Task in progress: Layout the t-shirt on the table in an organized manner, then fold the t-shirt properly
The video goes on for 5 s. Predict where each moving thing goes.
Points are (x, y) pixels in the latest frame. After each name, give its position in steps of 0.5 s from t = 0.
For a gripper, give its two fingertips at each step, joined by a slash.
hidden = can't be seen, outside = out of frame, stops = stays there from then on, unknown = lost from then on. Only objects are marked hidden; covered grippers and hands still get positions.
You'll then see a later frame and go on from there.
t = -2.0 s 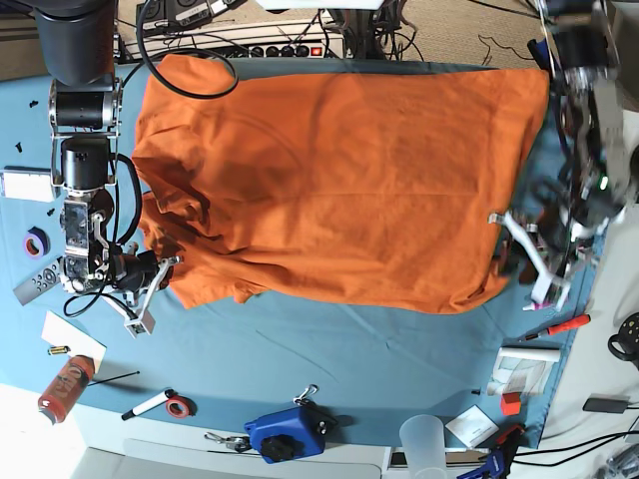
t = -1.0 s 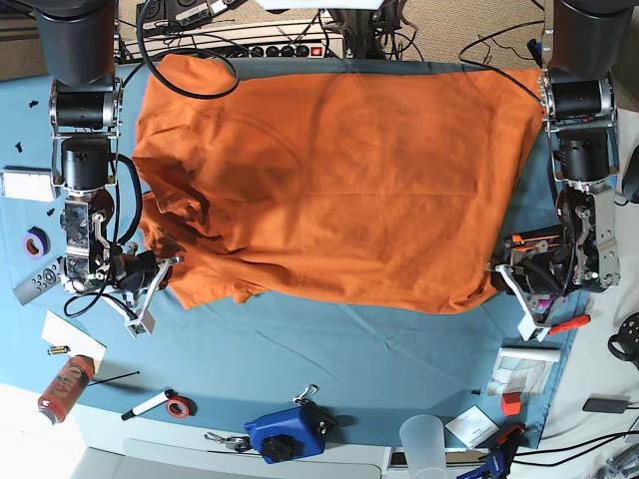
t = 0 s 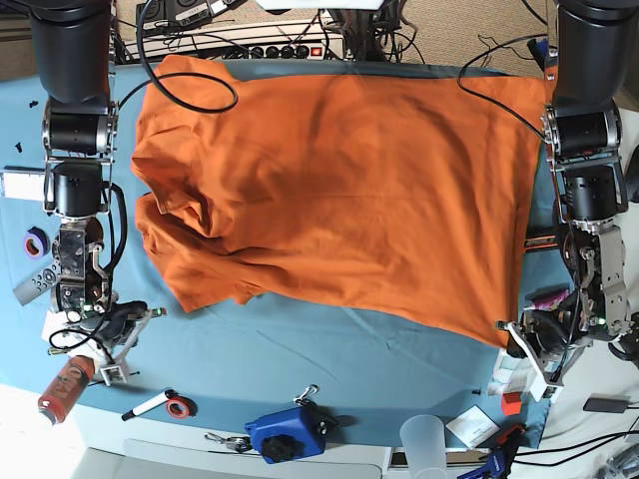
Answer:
robot's left gripper: (512, 357)/(511, 357) (531, 357)/(530, 357) (530, 357)/(529, 357) (530, 355)/(528, 355) (527, 355)/(525, 355) (526, 352)/(524, 352) (523, 337)/(522, 337) (531, 336)/(530, 336) stops
robot's right gripper: (135, 331)/(135, 332) (108, 337)/(107, 337) (149, 318)/(135, 318) (173, 279)/(158, 283) (195, 270)/(195, 270) (189, 286)/(188, 286) (156, 311)/(156, 311) (175, 318)/(157, 325) (193, 281)/(177, 287) (194, 277)/(193, 277) (176, 325)/(175, 325)

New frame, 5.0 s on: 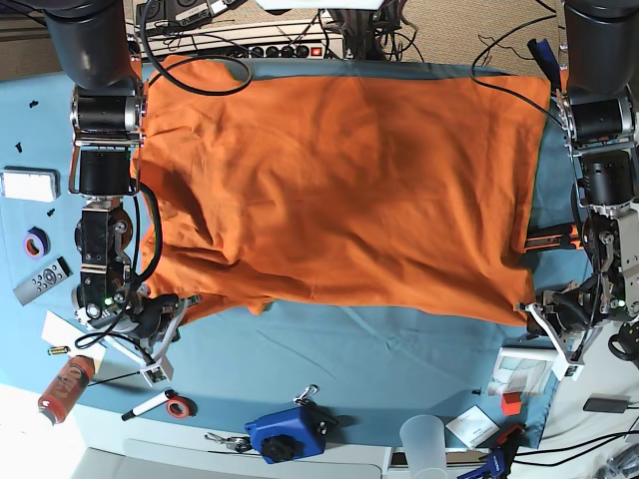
orange t-shirt: (342, 190) (347, 199) (355, 206) (357, 209) (356, 209) (357, 209) (346, 214) (330, 222) stops
robot's left gripper: (532, 335)/(531, 334) (522, 385)/(520, 385) (528, 378)/(527, 378) (569, 375)/(567, 375) (560, 369)/(559, 368) (553, 374)/(551, 374) (550, 377)/(548, 377) (544, 377)/(541, 376) (529, 356)/(523, 355) (599, 289)/(597, 289) (633, 231)/(632, 231)
robot's right gripper: (176, 325)/(175, 325) (121, 343)/(120, 343) (159, 309)/(148, 313) (168, 302)/(151, 305) (191, 293)/(174, 297) (205, 283)/(191, 286) (160, 309)/(158, 309) (153, 319)/(146, 320) (113, 341)/(103, 343) (106, 259)/(95, 260) (145, 134)/(136, 134)

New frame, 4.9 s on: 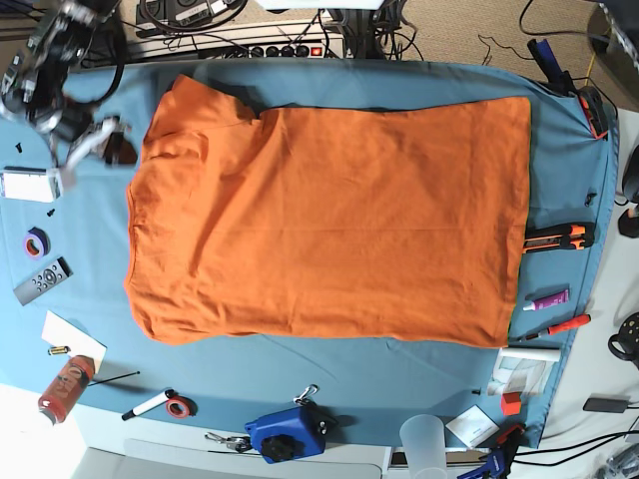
orange t-shirt: (329, 222) (330, 222) (330, 223) (326, 221) (324, 221) (323, 221) (323, 221) (323, 220) (326, 212) (326, 202) (326, 224)
robot's left gripper: (623, 239)/(622, 239) outside outside (605, 173)/(604, 173) (565, 139)/(543, 136) (533, 119)/(513, 121) (519, 113)/(502, 115) (512, 109)/(511, 109) (533, 115)/(531, 115) (536, 100)/(534, 100) (544, 156)/(542, 155)
robot's right gripper: (138, 157)/(129, 158) (176, 101)/(162, 101) (209, 103)/(206, 104) (162, 114)/(160, 114) (153, 106)/(152, 107) (141, 110)/(139, 110) (141, 110)/(140, 110) (151, 102)/(150, 102) (153, 96)/(152, 96) (129, 98)/(128, 98) (130, 140)/(129, 140)

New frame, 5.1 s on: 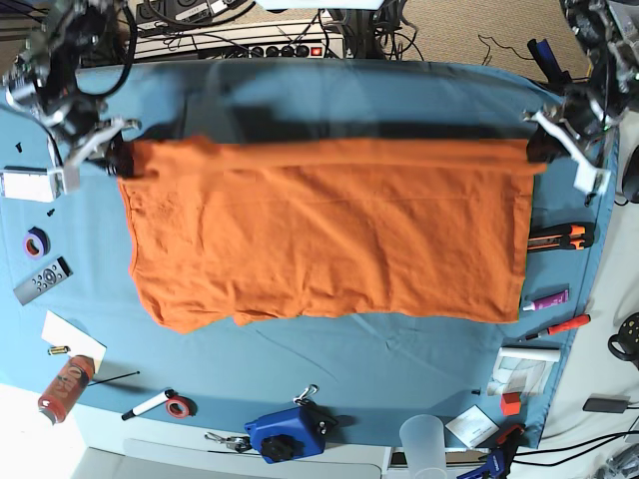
orange t-shirt: (326, 230) (327, 245) (327, 246) (327, 247) (327, 247) (328, 247) stops
robot's left gripper: (537, 166)/(536, 165) (525, 210)/(523, 210) (540, 232)/(517, 229) (580, 229)/(554, 229) (614, 199)/(589, 201) (615, 200)/(590, 202) (554, 186)/(533, 187) (526, 186)/(507, 189) (506, 189)/(504, 189) (514, 180)/(512, 181) (514, 180)/(512, 181)
robot's right gripper: (133, 161)/(132, 161) (137, 223)/(136, 223) (148, 230)/(137, 228) (83, 245)/(72, 243) (106, 176)/(97, 172) (153, 198)/(143, 194) (152, 193)/(151, 193) (151, 191)/(151, 191) (134, 194)/(133, 194) (121, 195)/(121, 195) (114, 204)/(103, 200)

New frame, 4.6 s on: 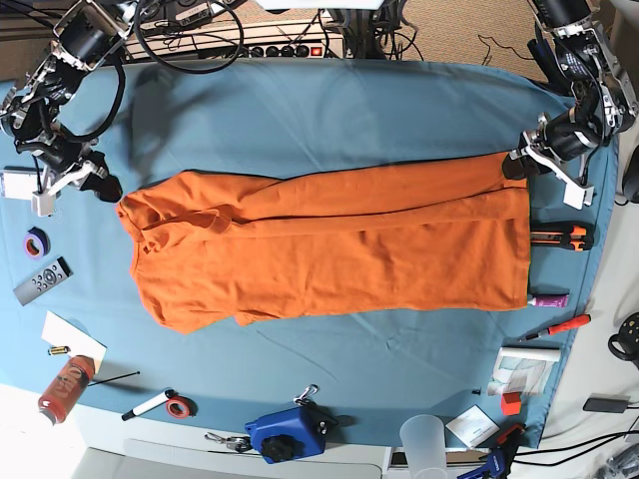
orange t-shirt: (329, 243) (331, 243) (330, 241) (318, 229) (316, 205) (318, 193) stops
robot's left gripper: (514, 180)/(512, 181) (514, 181)/(512, 181) (514, 181)/(512, 181) (510, 180)/(508, 180) (528, 151)/(526, 151) (535, 159)/(518, 157) (570, 211)/(549, 208) (572, 214)/(550, 211) stops
robot's right gripper: (122, 192)/(122, 192) (130, 199)/(120, 194) (175, 212)/(170, 211) (133, 204)/(131, 204) (127, 149)/(126, 148) (105, 176)/(99, 174) (63, 232)/(52, 231) (144, 262)/(133, 263) (148, 248)/(146, 249) (159, 226)/(157, 227) (198, 202)/(183, 212)

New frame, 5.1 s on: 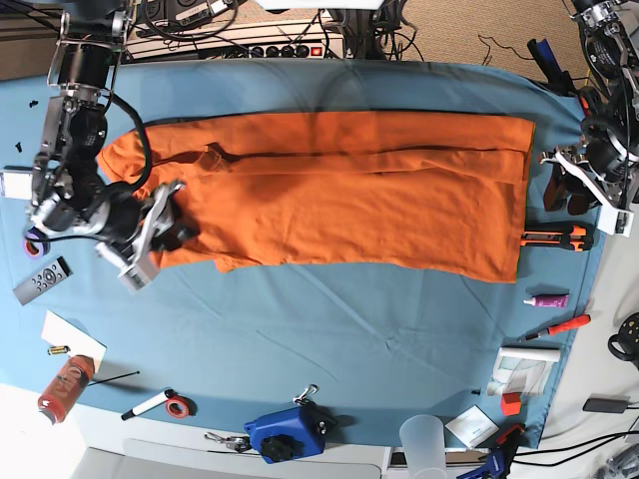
orange t-shirt: (318, 192) (319, 192) (320, 192) (324, 192) (332, 191) (340, 190) (336, 190) (337, 190) (335, 191) (330, 192) (329, 193)
robot's left gripper: (572, 217)/(551, 214) (570, 216)/(549, 213) (570, 217)/(549, 214) (569, 221)/(548, 218) (569, 221)/(548, 218) (573, 219)/(552, 216) outside/(627, 225) outside/(626, 224) outside/(623, 224) (616, 230)/(595, 228) (533, 281)/(512, 272)
robot's right gripper: (197, 217)/(182, 230) (157, 262)/(139, 263) (154, 266)/(138, 266) (169, 228)/(167, 229) (177, 178)/(175, 179) (202, 179)/(185, 192) (158, 229)/(138, 238) (209, 178)/(193, 187) (203, 197)/(203, 198) (188, 253)/(188, 253) (172, 263)/(172, 263)

